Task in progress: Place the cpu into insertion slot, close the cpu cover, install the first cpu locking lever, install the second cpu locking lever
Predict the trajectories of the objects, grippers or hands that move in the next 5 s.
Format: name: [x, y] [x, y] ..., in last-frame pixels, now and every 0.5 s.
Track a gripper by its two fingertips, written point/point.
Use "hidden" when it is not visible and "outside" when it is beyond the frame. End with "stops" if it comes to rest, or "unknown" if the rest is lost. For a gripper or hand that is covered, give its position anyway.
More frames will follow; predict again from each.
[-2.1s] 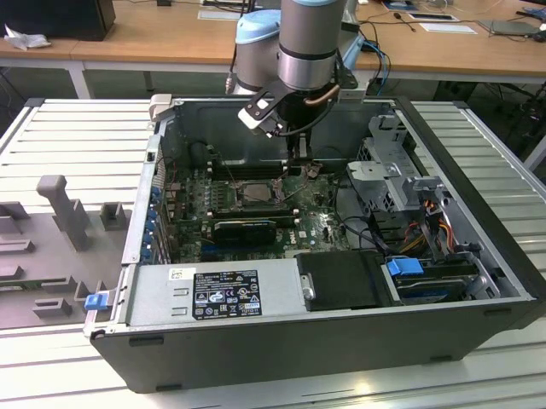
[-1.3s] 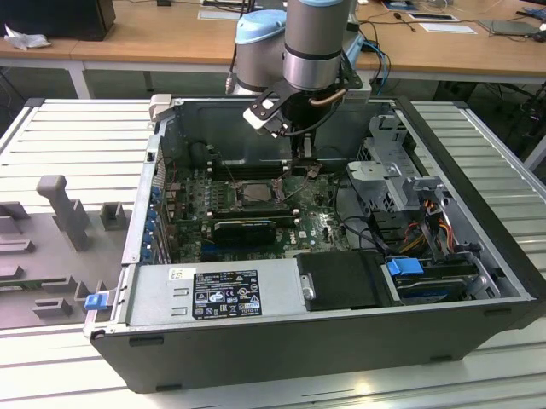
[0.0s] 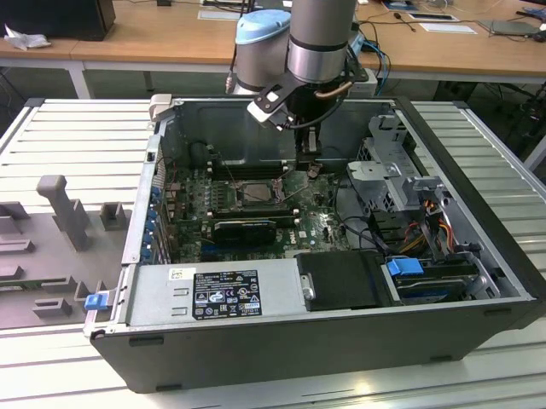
gripper: [302, 171]/[302, 170] [305, 170]/[305, 170] [312, 170]/[311, 170] [316, 170]/[316, 170] [319, 170]/[319, 170] [320, 170]/[320, 170] [321, 170]/[321, 170] [323, 170]/[323, 170] [324, 172]/[324, 172] stops

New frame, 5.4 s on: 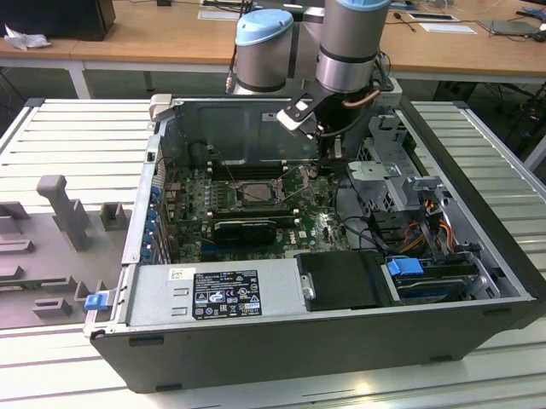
gripper: [323, 175]/[323, 175] [321, 176]/[321, 175] [319, 175]/[319, 175] [317, 175]/[317, 175] [312, 175]/[312, 175] [309, 175]/[309, 175] [307, 175]/[307, 175] stops

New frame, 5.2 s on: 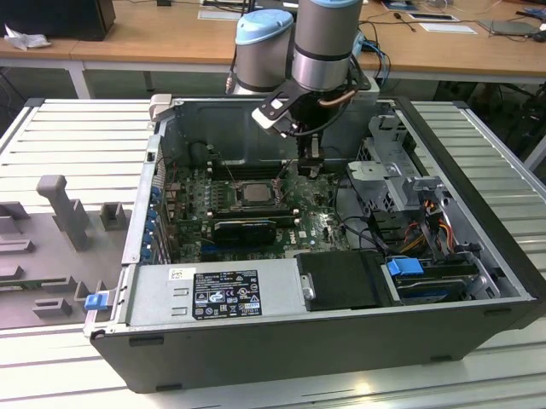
gripper: [303, 175]/[303, 175] [302, 175]/[302, 175] [302, 175]/[302, 175] [301, 175]/[301, 175] [300, 175]/[300, 175] [299, 175]/[299, 175] [299, 175]/[299, 175] [298, 175]/[298, 175] [297, 176]/[297, 175] [293, 176]/[293, 175] [288, 176]/[288, 176]

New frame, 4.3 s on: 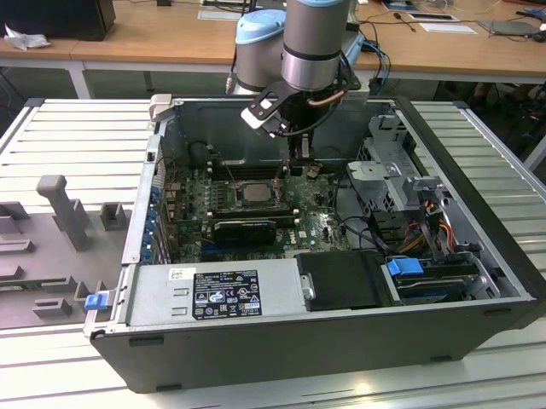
metal cpu cover: [281, 176] [278, 176] [270, 182] [258, 193] stops
gripper: [295, 176]/[295, 175] [291, 176]/[291, 175] [284, 176]/[284, 176] [282, 177]/[282, 177] [276, 182]/[276, 182] [269, 184]/[269, 184] [264, 184]/[264, 184] [259, 184]/[259, 184] stops

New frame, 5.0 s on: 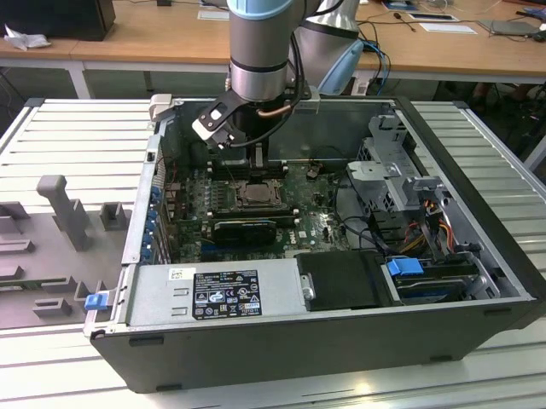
gripper: [256, 183]/[256, 183] [256, 183]/[256, 183] [256, 182]/[256, 182] [256, 180]/[256, 180] [256, 178]/[256, 178] [256, 176]/[256, 176] [256, 173]/[256, 173] [256, 167]/[256, 167] [257, 162]/[257, 162] [257, 157]/[257, 157] [257, 157]/[257, 157]

